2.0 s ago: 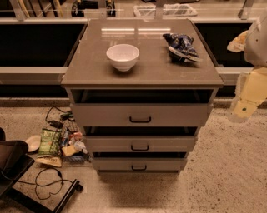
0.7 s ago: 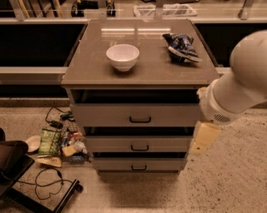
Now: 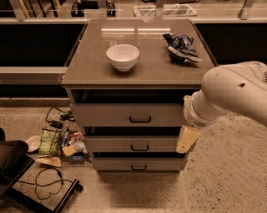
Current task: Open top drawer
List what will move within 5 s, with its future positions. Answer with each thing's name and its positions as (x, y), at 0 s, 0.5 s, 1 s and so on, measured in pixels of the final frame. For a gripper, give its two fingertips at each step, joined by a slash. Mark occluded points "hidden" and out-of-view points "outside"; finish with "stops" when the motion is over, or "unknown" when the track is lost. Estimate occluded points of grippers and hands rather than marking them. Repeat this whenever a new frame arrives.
robot gripper with yellow fingers: (179, 154)/(184, 100) (178, 149)/(182, 99) (178, 145)/(180, 98) (176, 141)/(176, 96) (173, 139)/(172, 97) (172, 136)/(170, 103) (172, 129)/(171, 113) (172, 125)/(171, 118) stops

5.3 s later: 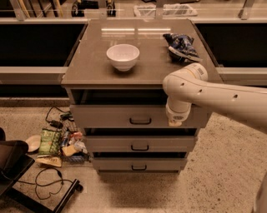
grey top drawer with black handle: (141, 109) (141, 109) (141, 109) (141, 109) (141, 109) (141, 110) (141, 110) (141, 111) (141, 113) (141, 118) (141, 119)
robot gripper with yellow fingers: (173, 126)/(171, 117) (173, 138)/(172, 108) (174, 148)/(172, 102) (174, 143)/(172, 97) (175, 140)/(173, 101) (176, 135)/(174, 111) (176, 127)/(176, 119) (177, 127)/(176, 119) (177, 127)/(176, 120) (179, 133)/(177, 123) (179, 135)/(178, 124)

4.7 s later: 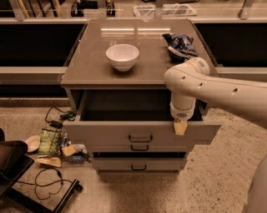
grey top drawer with black handle: (141, 119) (141, 119) (141, 119) (141, 119) (141, 119) (141, 122) (141, 129) (142, 134) stops
robot gripper with yellow fingers: (179, 135)/(178, 124) (179, 135)/(178, 124) (177, 140)/(176, 116) (177, 147)/(175, 109) (180, 154)/(178, 107) (184, 159)/(183, 124) (187, 154)/(186, 144) (189, 161)/(188, 152) (189, 162)/(188, 152) (188, 166)/(187, 144) (187, 171)/(186, 135)

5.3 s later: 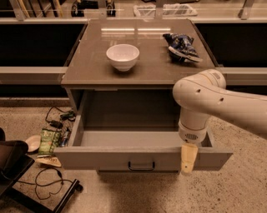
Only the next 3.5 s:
grey top drawer with black handle: (142, 133) (142, 135) (142, 142) (142, 148) stops
robot gripper with yellow fingers: (186, 173)/(185, 130) (197, 188)/(196, 148) (203, 188)/(202, 163) (205, 184)/(204, 172) (205, 184)/(203, 173) (205, 184)/(203, 173) (202, 194)/(201, 161) (206, 193)/(205, 143)

